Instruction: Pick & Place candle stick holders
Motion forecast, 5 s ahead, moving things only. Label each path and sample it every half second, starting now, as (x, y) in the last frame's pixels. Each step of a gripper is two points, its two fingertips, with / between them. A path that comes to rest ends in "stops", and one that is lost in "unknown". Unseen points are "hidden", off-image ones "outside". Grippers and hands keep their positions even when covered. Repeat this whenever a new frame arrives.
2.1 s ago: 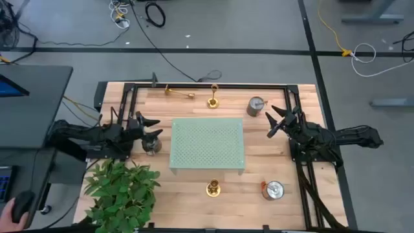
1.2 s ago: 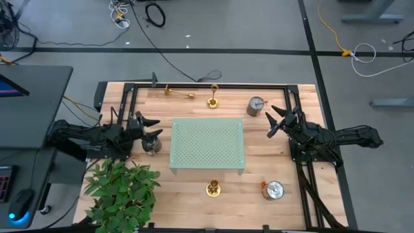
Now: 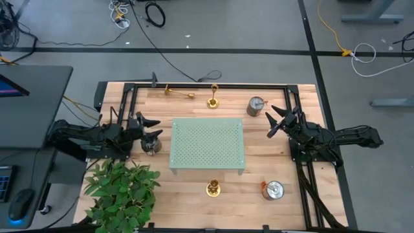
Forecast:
robot's right gripper: (265, 112)/(271, 106) (265, 112)/(271, 106) (267, 109)/(273, 104) (267, 108)/(273, 103) (261, 121)/(264, 114) (260, 129)/(260, 121) (257, 123)/(262, 114) (256, 124)/(264, 112) (256, 122)/(265, 111) (259, 117)/(270, 109) (263, 113)/(276, 106)

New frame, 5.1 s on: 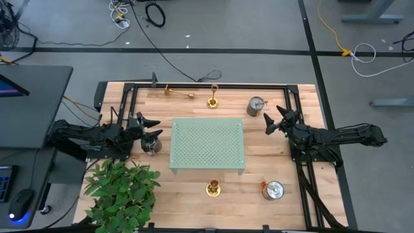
gray candle jar with silver lid: (256, 106) (256, 106) (256, 106) (255, 106) (252, 105) (249, 105) (249, 105) (247, 105) stops
robot's right gripper: (263, 113)/(276, 106) (260, 116)/(272, 108) (258, 115)/(270, 108) (255, 117)/(267, 110) (251, 118)/(263, 111) (244, 115)/(255, 107) (244, 116)/(255, 108) (241, 112)/(252, 105) (241, 111)/(252, 104) (239, 108)/(251, 101) (237, 107)/(249, 101)

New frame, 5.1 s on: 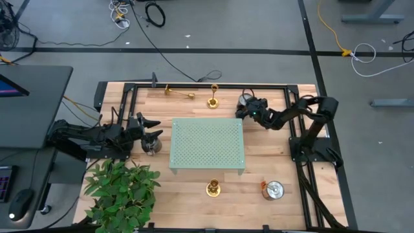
gray candle jar with silver lid: (245, 104) (245, 103) (245, 103) (246, 103) (249, 101) (253, 98) (250, 103) (238, 119) (224, 127) (216, 126) (212, 126)
robot's right gripper: (237, 105)/(249, 100) (238, 106)/(250, 100) (238, 106)/(250, 100) (240, 105)/(251, 100) (241, 104)/(252, 99) (246, 99)/(257, 93) (242, 107)/(251, 97) (229, 131)/(235, 117) (217, 137)/(223, 123) (205, 134)/(210, 121) (204, 133)/(210, 120)

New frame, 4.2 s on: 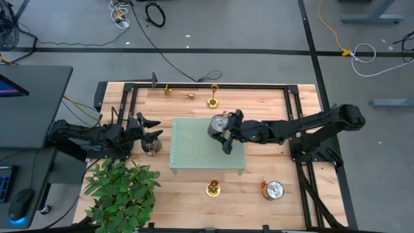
gray candle jar with silver lid: (219, 126) (215, 126) (210, 126) stops
robot's right gripper: (211, 135)/(216, 121) (204, 134)/(209, 121) stops

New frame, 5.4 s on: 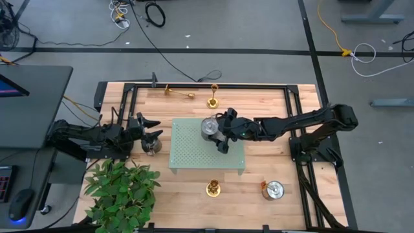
robot's right gripper: (208, 137)/(213, 120) (223, 139)/(228, 122) (248, 157)/(251, 140) (269, 179)/(270, 161) (276, 188)/(280, 171) (277, 195)/(279, 178) (280, 199)/(282, 181) (282, 199)/(283, 181) (281, 200)/(281, 181) (277, 200)/(277, 181) (272, 201)/(273, 183)

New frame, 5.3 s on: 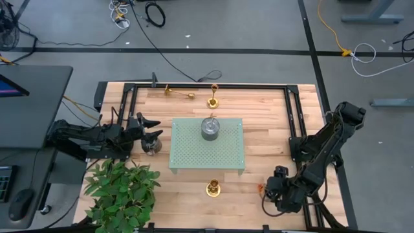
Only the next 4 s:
robot's right gripper: (270, 201)/(270, 183) (270, 202)/(269, 183) (268, 201)/(268, 183) (266, 201)/(265, 184) (265, 203)/(264, 185) (263, 207)/(261, 189) (263, 206)/(262, 188) (263, 204)/(262, 188) (263, 200)/(262, 184)

